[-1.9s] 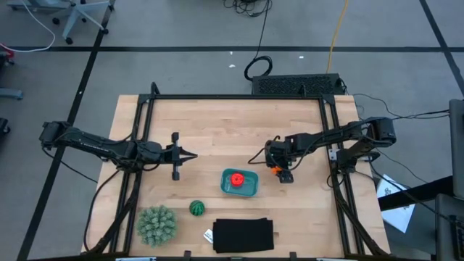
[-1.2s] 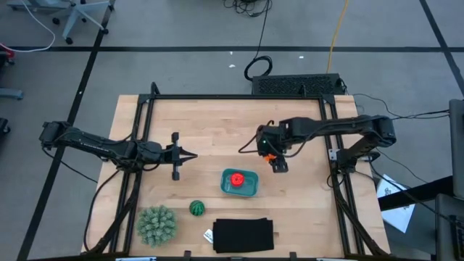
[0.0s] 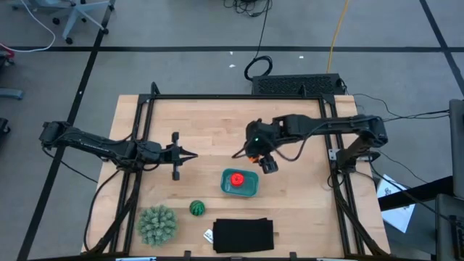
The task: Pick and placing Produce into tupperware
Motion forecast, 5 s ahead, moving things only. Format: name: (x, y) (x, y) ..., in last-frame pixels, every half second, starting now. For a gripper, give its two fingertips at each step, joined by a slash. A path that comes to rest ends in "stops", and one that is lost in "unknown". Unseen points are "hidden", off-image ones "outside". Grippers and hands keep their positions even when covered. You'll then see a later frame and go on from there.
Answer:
robot's right gripper: (254, 161)/(250, 149) (253, 174)/(244, 165) (247, 177)/(239, 168) (249, 183)/(243, 172) (247, 187)/(243, 176) (249, 191)/(243, 180) (250, 187)/(245, 176) (248, 187)/(243, 177) stops

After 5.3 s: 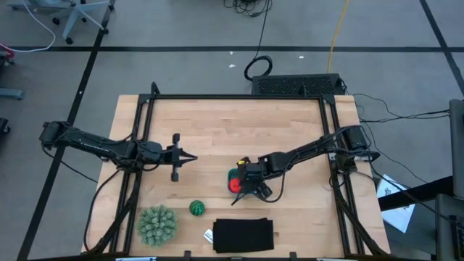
robot's right gripper: (248, 188)/(242, 179) (248, 188)/(242, 178) (248, 186)/(242, 173) (246, 178)/(243, 167) (245, 171)/(245, 171) (242, 168)/(242, 168) (235, 163)/(235, 163) (235, 157)/(235, 157) (237, 163)/(237, 163) stops

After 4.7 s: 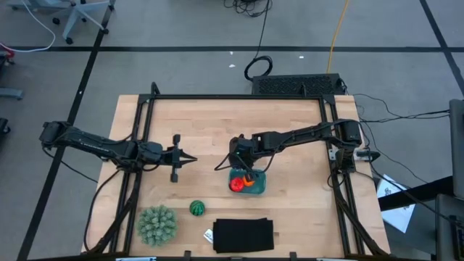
robot's right gripper: (236, 166)/(236, 166) (235, 164)/(235, 164) (241, 163)/(241, 163) (245, 168)/(245, 168) (250, 174)/(250, 174) (259, 187)/(259, 187) (263, 175)/(263, 175) (281, 152)/(281, 152) (286, 146)/(286, 146) (289, 149)/(289, 149) (291, 152)/(291, 152)

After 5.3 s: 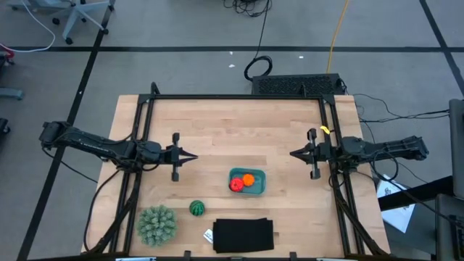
robot's left gripper: (198, 157)/(198, 158) (197, 160)/(197, 161) (193, 164)/(193, 165) (195, 174)/(194, 175) (195, 172)/(195, 173) (196, 183)/(196, 184) (194, 197)/(194, 198) (194, 203)/(193, 204) (198, 205)/(196, 220) (197, 198)/(196, 217) (195, 197)/(196, 216)

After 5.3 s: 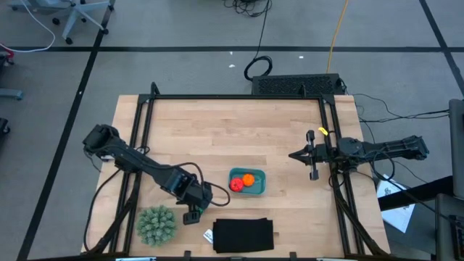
robot's left gripper: (197, 196)/(198, 216) (196, 193)/(199, 212) (192, 195)/(198, 213) (192, 198)/(198, 216) (196, 199)/(201, 218) (196, 197)/(200, 215) (198, 197)/(200, 213) (198, 198)/(200, 211) (204, 196)/(205, 209) (212, 188)/(211, 202) (210, 170)/(209, 185)

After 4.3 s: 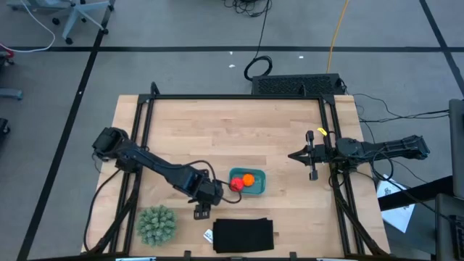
small green toy watermelon: hidden hidden hidden (225, 171) (235, 169) (247, 171) (256, 178) (258, 186) stops
robot's left gripper: (209, 192)/(209, 206) (208, 178)/(207, 192) (214, 165)/(214, 179) (228, 164)/(227, 178) (238, 161)/(236, 175) (245, 157)/(244, 171) (263, 169)/(260, 183) (264, 177)/(261, 190) (260, 178)/(256, 190) stops

